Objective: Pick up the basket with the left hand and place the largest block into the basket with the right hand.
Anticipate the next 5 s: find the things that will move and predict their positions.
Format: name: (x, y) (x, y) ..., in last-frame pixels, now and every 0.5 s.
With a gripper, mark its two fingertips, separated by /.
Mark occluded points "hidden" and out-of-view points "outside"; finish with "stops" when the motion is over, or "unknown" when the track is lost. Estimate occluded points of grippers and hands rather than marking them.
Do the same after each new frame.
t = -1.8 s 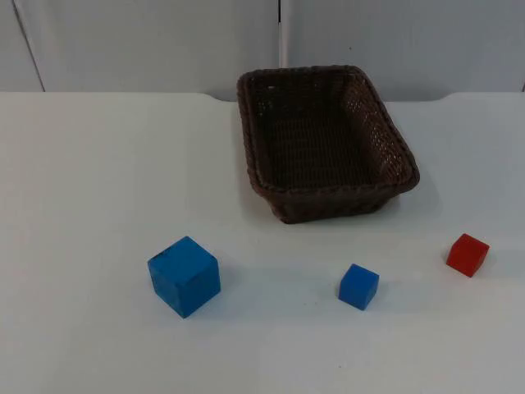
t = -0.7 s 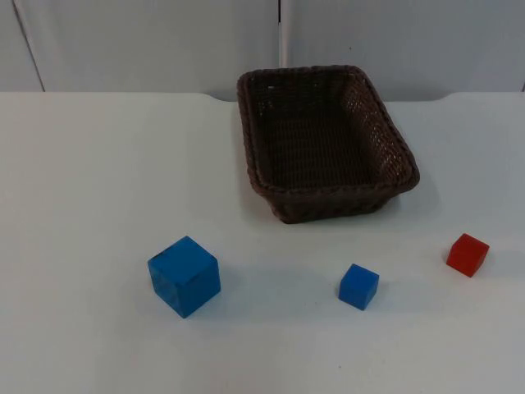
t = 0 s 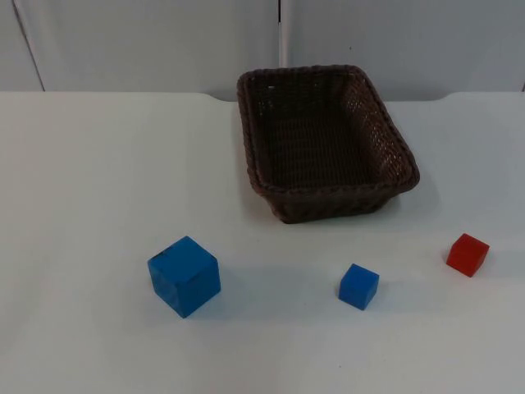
dark brown wicker basket: (325, 142) (325, 142) (325, 142) (325, 142) (325, 142) (325, 142) (325, 142) (325, 142) (325, 142) (316, 149) (310, 129)
left gripper: outside outside outside (94, 44)/(194, 30) (182, 79)/(277, 64) (217, 94)/(306, 81) (221, 106)/(302, 94) (215, 135)/(292, 124) (219, 155)/(289, 147) (237, 151)/(264, 151) (239, 119)/(254, 121)

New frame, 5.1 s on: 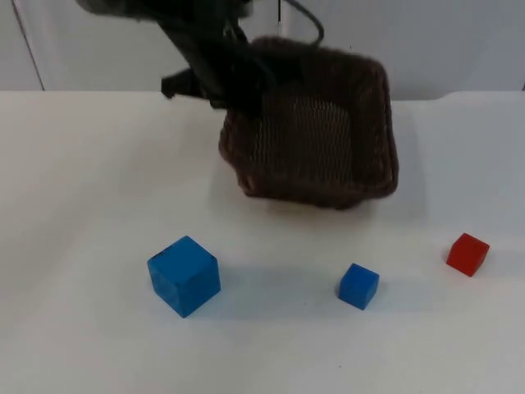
dark brown wicker basket: (309, 123) (303, 61) (268, 44) (170, 26) (71, 76) (23, 170) (13, 193) (10, 195) stops
left gripper: (238, 111)/(253, 113) (220, 39)/(238, 43) (204, 25)/(224, 30) outside outside outside outside outside outside outside outside
right gripper: outside outside outside outside outside outside outside outside outside (437, 158)/(433, 142) (263, 233)/(259, 220)

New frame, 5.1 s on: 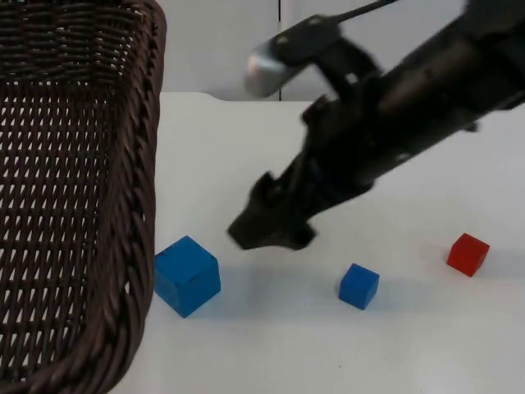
dark brown wicker basket: (8, 198) (8, 202) (9, 204) (9, 204) (9, 204) (8, 205) (8, 205) stops
large blue cube: (185, 277) (185, 277) (185, 277) (185, 277) (194, 273) (240, 233) (288, 124) (312, 9) (289, 0) (183, 9) (54, 30)
right gripper: (238, 242)/(233, 229) (203, 287)/(204, 267) (169, 309)/(189, 271) (155, 306)/(192, 260) (165, 300)/(203, 256) (216, 237)/(250, 211) (265, 126)/(300, 103) (281, 10)/(318, 0) outside outside (0, 35)/(43, 4)

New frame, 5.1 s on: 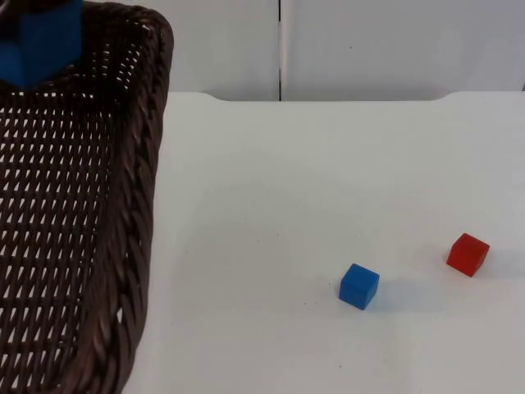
dark brown wicker basket: (7, 209) (8, 211) (8, 214) (8, 216) (36, 211) (79, 193) (128, 214) (177, 236) (202, 241) (209, 246) (209, 246)
large blue cube: (28, 34) (30, 53) (32, 71) (34, 89) (66, 89) (113, 91) (170, 137) (221, 176) (243, 185) (248, 190) (248, 190)
left gripper: outside outside outside outside outside (0, 160)/(16, 162) (47, 194)/(66, 195) (114, 218)/(135, 219) (130, 224)/(175, 218) (117, 232)/(203, 216) (87, 193)/(176, 179)

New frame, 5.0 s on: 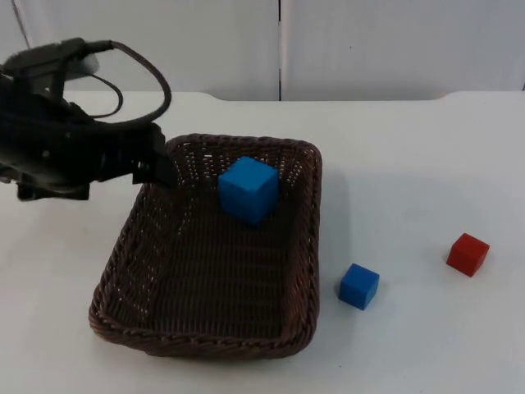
left gripper: (87, 193)/(176, 179) (66, 148)/(161, 132) (41, 100)/(144, 83) outside outside outside outside outside outside outside outside

